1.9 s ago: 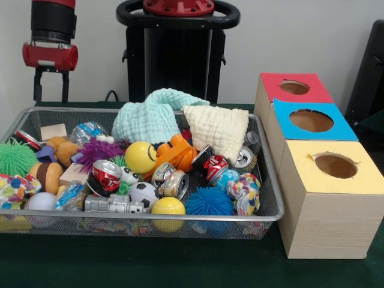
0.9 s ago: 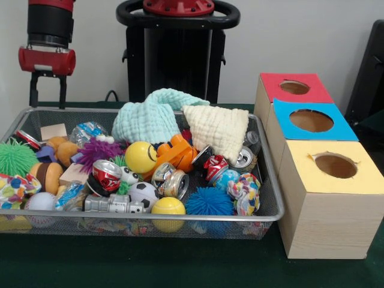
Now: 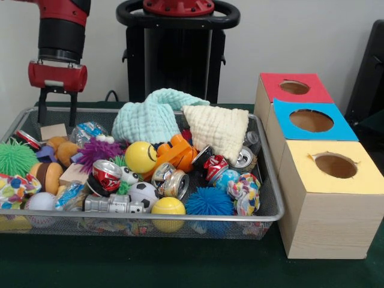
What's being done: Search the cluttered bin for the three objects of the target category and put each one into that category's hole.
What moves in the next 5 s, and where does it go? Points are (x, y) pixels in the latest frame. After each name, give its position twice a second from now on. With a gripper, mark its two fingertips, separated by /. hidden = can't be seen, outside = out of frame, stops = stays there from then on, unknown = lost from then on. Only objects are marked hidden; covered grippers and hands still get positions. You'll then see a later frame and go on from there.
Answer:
gripper: (65, 126)/(43, 124) (64, 129)/(43, 126) (64, 135)/(44, 132) (67, 140)/(47, 137) (63, 142)/(43, 138) (59, 144)/(39, 140) (56, 148)/(36, 144) (56, 149)/(36, 145) (59, 151)/(38, 146) (68, 153)/(47, 149) (69, 154)/(48, 150)

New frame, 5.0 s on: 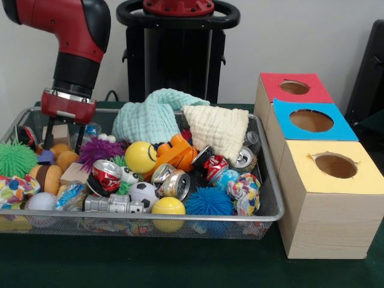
small brown teddy bear: (64, 157) (64, 159) (62, 158) (61, 157) (56, 140) (62, 114) (68, 92) (75, 77) (89, 73) (109, 71) (135, 72)
gripper: (69, 154)/(48, 149) (60, 155)/(50, 153) (53, 154)/(53, 154) (50, 151)/(50, 151) (45, 128)/(45, 128) (51, 102)/(51, 102) (55, 80)/(55, 80) (62, 64)/(62, 64) (79, 61)/(79, 61) (94, 61)/(94, 61) (119, 62)/(119, 62)

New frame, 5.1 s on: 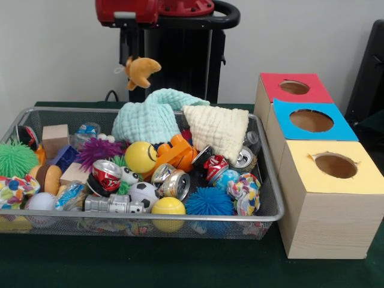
small brown teddy bear: (140, 72) (179, 74) (206, 74) (204, 71) (215, 71) (229, 71) (243, 69) (266, 64) (272, 71) (263, 80) (261, 82)
gripper: (128, 63)/(128, 63) (166, 66)/(166, 66) (192, 66)/(192, 66) (189, 63)/(189, 63) (200, 62)/(200, 62) (214, 63)/(214, 63) (229, 60)/(229, 60) (252, 55)/(252, 55) (259, 63)/(259, 63) (250, 72)/(250, 72) (246, 74)/(246, 74)

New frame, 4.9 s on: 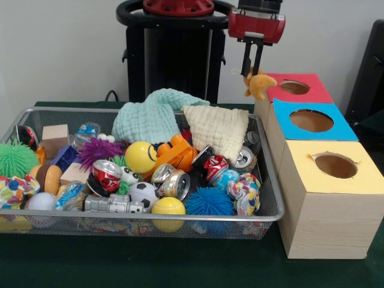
small brown teddy bear: (259, 83) (270, 77) (276, 71) (283, 70) (279, 78) (274, 82) (282, 82) (295, 80) (304, 78) stops
gripper: (246, 75)/(246, 75) (256, 69)/(256, 69) (263, 61)/(263, 61) (270, 59)/(270, 59) (266, 69)/(266, 69) (259, 75)/(259, 75) (266, 74)/(266, 74) (285, 71)/(285, 71) (291, 69)/(291, 69) (293, 67)/(293, 67) (293, 66)/(293, 66)

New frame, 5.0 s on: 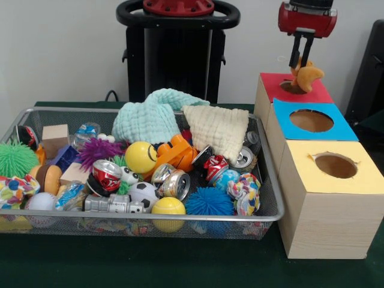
small brown teddy bear: (306, 76) (302, 75) (297, 76) (294, 74) (292, 76) (289, 77) (290, 76) (292, 78) stops
gripper: (293, 66)/(293, 66) (290, 67)/(290, 67) (284, 67)/(284, 67) (282, 65)/(282, 65) (277, 67)/(277, 67) (274, 69)/(274, 69) (272, 69)/(272, 69) (274, 71)/(266, 69) (278, 74)/(259, 69) (275, 73)/(257, 68) (265, 65)/(248, 58)

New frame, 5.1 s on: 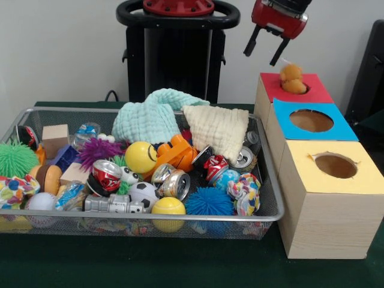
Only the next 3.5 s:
gripper: (264, 61)/(246, 54) (271, 44)/(252, 34) (259, 27)/(239, 17) (164, 34)/(147, 24) (146, 45)/(129, 36) (168, 40)/(150, 33) (130, 53)/(115, 45) (154, 51)/(139, 46)

